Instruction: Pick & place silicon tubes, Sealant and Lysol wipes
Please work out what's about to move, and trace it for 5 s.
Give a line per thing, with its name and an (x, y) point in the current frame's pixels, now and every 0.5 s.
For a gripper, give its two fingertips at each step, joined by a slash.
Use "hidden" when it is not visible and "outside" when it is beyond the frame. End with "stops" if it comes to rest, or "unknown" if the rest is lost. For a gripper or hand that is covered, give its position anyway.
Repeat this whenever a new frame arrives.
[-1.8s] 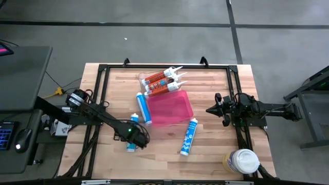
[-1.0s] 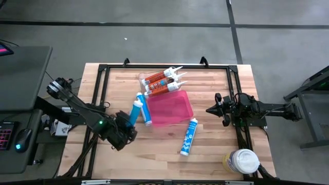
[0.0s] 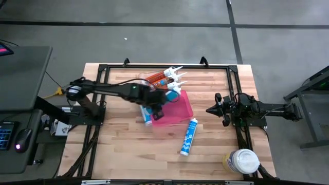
blue sealant tube: (163, 100) (167, 103) (167, 99) (167, 102) (168, 104) (169, 105) (168, 104) (168, 102) stops
robot's left gripper: (157, 102)/(160, 108) (162, 103)/(164, 109) (162, 98)/(163, 104) (163, 102)/(164, 108) (162, 103)/(163, 109) (163, 100)/(164, 109) (162, 101)/(164, 109) (157, 101)/(163, 106) (146, 97)/(153, 100) (138, 105)/(145, 106) (138, 111)/(145, 109)

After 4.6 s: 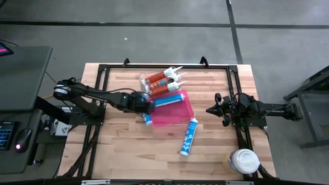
blue sealant tube: (144, 109) (144, 109) (144, 109) (144, 109) (144, 109) (144, 109) (142, 109) (138, 109) (136, 110) stops
robot's left gripper: (141, 107)/(147, 107) (139, 109)/(146, 108) (138, 107)/(147, 105) (136, 108)/(145, 105) (140, 110)/(149, 107) (138, 110)/(148, 108) (136, 110)/(145, 109) (132, 113)/(142, 113) (130, 114)/(140, 116) (130, 115)/(139, 116) (131, 115)/(137, 116)

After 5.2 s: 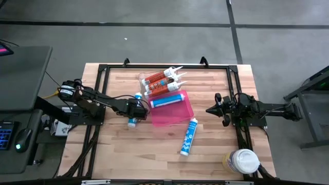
blue sealant tube: (135, 110) (131, 108) (128, 99) (125, 89) (124, 89) (124, 90) (130, 93) (147, 98) (159, 99) (163, 97) (166, 95)
robot's left gripper: (131, 115)/(137, 116) (127, 113)/(133, 114) (126, 103)/(132, 104) (124, 91)/(130, 93) (122, 85)/(127, 87) (122, 88)/(127, 90) (130, 96)/(135, 99) (148, 99)/(151, 105) (163, 99)/(163, 105) (165, 100)/(165, 106) (164, 100)/(165, 105)

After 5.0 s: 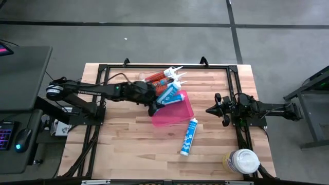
blue sealant tube: (166, 95) (173, 102) (170, 108) (169, 108) (169, 108) (169, 108) (169, 110) (170, 112) (171, 115) stops
robot's left gripper: (164, 100)/(165, 105) (168, 104)/(170, 110) (166, 107)/(167, 113) (166, 107)/(167, 113) (165, 107)/(166, 113) (164, 106)/(165, 112) (164, 104)/(166, 113) (169, 101)/(174, 109) (172, 108)/(175, 111) (177, 127)/(177, 127) (182, 139)/(182, 139)

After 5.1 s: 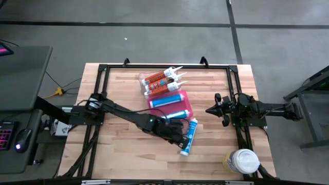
robot's left gripper: (184, 140)/(184, 140) (192, 137)/(192, 137) (194, 139)/(194, 139) (192, 138)/(197, 141) (185, 137)/(194, 140) (185, 135)/(193, 138) (187, 136)/(195, 140) (187, 140)/(194, 144) (183, 138)/(188, 145) (181, 140)/(185, 146) (181, 142)/(184, 147)

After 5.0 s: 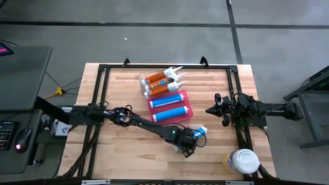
blue sealant tube: (191, 139) (193, 137) (192, 132) (185, 123) (179, 113) (169, 107) (163, 102) (165, 98) (167, 98) (168, 103) (168, 104)
robot's left gripper: (181, 142)/(184, 147) (183, 140)/(186, 146) (187, 133)/(190, 140) (179, 125)/(182, 132) (170, 112)/(173, 120) (160, 102)/(163, 110) (155, 108)/(158, 115) (159, 98)/(161, 104) (162, 98)/(164, 104) (161, 103)/(163, 109) (162, 104)/(164, 109)

